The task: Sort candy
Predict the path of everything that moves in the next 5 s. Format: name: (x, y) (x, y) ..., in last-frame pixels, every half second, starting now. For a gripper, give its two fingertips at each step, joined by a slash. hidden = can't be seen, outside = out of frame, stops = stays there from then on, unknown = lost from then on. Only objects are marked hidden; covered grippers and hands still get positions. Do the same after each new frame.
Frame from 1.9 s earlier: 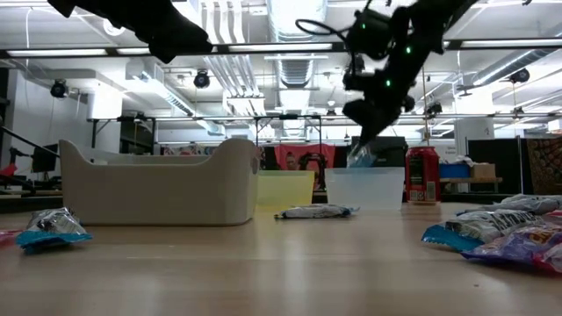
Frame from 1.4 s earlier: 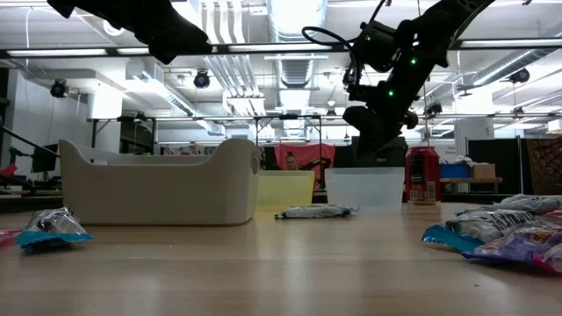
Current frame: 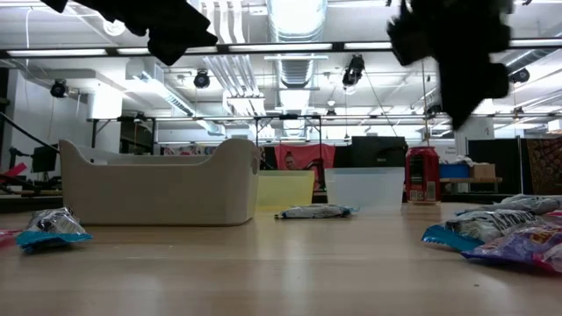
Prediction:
white Hershey's bar: (502, 212) (502, 212) (497, 208) (490, 205) (382, 102) (282, 44) hidden hidden hidden hidden hidden
robot's left gripper: (213, 41)/(208, 29) (214, 39)/(208, 27) (214, 38)/(208, 26) (214, 39)/(208, 27) (212, 23)/(206, 10) (208, 22)/(201, 10) (181, 39)/(174, 26) (176, 59)/(171, 46) (90, 58)/(80, 32) outside outside
robot's right gripper: (447, 115)/(455, 129) (512, 190)/(512, 187) (522, 214)/(518, 209) (503, 205)/(503, 205) (383, 106)/(383, 106) (283, 55)/(283, 55) (279, 125)/(279, 125) (269, 135)/(278, 135) (261, 122)/(273, 120) (252, 96)/(263, 94) (251, 94)/(261, 93)

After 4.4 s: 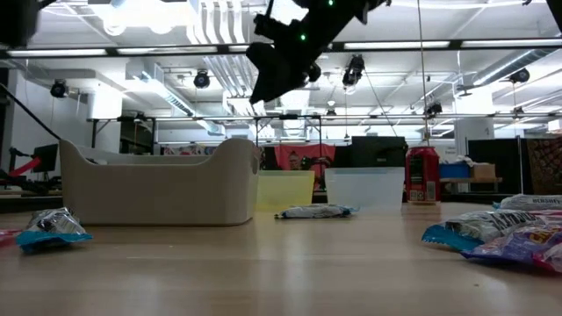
blue and red candy packet: hidden hidden hidden hidden (2, 105) hidden hidden hidden hidden (358, 152) (359, 173)
robot's right gripper: (255, 100)/(266, 98) (250, 94)/(261, 92) (251, 94)/(262, 93) (252, 95)/(262, 94) (248, 95)/(257, 94) (202, 18)/(200, 34) outside outside outside (344, 124)/(344, 124) (355, 162)/(355, 162)

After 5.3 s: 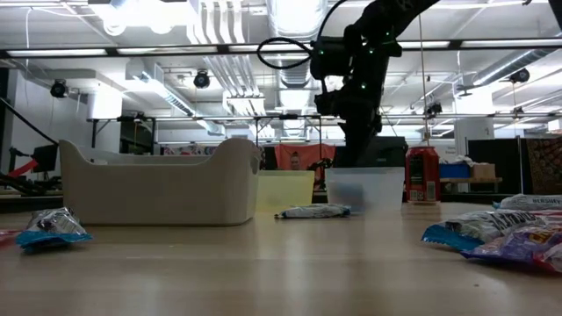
white Hershey's bar: (485, 229) (485, 229) (485, 229) (485, 229) (485, 229) (466, 227) (442, 224) (398, 193) (313, 96) (270, 114) (268, 126)
robot's right gripper: (350, 163)/(352, 163) (337, 140)/(340, 140) (342, 103)/(340, 108) (417, 86)/(395, 102) (515, 183)/(474, 180) (518, 218)/(474, 207) (495, 234)/(473, 228) (444, 199)/(443, 199) (337, 109)/(337, 109) (286, 124)/(286, 124) (285, 136)/(285, 136)

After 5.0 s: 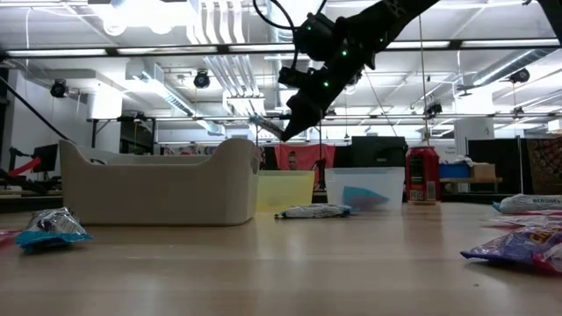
purple and pink candy packet: hidden hidden hidden hidden hidden (2, 54) (46, 49) (118, 40) (191, 32) (197, 31) (237, 86)
robot's left gripper: outside outside outside outside outside outside (97, 34)/(97, 34) (161, 49)/(161, 49) (184, 41)/(184, 41) (191, 40)/(191, 40) (183, 41)/(188, 42)
robot's right gripper: (285, 136)/(285, 136) (283, 137)/(287, 135) (282, 138)/(286, 135) (278, 136)/(282, 133) (277, 136)/(282, 133) (277, 94)/(280, 95) (265, 43)/(266, 51) (210, 18)/(219, 30) (201, 21)/(213, 36) (208, 32)/(209, 33) (238, 61)/(238, 61)

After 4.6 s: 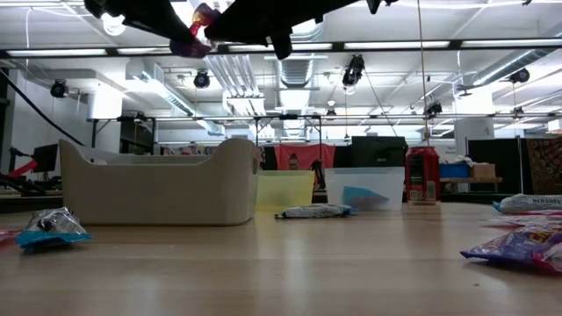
purple and pink candy packet: (197, 32) (248, 99) (305, 205) (307, 205) (307, 205) (308, 204) (311, 202) (313, 191) (314, 147) (345, 137) (366, 199)
robot's left gripper: (190, 40)/(190, 40) (182, 41)/(187, 42) (179, 43)/(185, 45) (158, 61)/(159, 62) (118, 16)/(113, 12) outside outside stops
robot's right gripper: (210, 35)/(210, 35) (252, 75)/(252, 75) (295, 122)/(295, 122) (302, 129)/(302, 129) (302, 162)/(302, 159) (296, 190)/(296, 184) (296, 210)/(296, 202) (296, 212)/(296, 210) (290, 158)/(290, 157) (337, 132)/(337, 132) (348, 150)/(352, 150)

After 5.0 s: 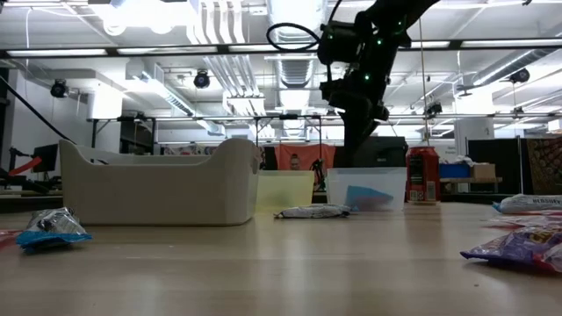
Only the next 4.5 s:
white Hershey's bar: (533, 205) (533, 205) (533, 205) (533, 205) (532, 205) (521, 195) (457, 143) (342, 55) (292, 24) hidden
robot's left gripper: outside outside outside (161, 18)/(158, 15) outside (162, 7)/(151, 2) outside outside (256, 27)/(259, 9) (276, 30)/(281, 18)
robot's right gripper: (348, 150)/(352, 150) (373, 132)/(377, 136) (473, 131)/(477, 133) (529, 190)/(532, 185) (512, 214)/(513, 207) (510, 212)/(510, 211) (450, 153)/(450, 153) (324, 24)/(324, 25) outside outside

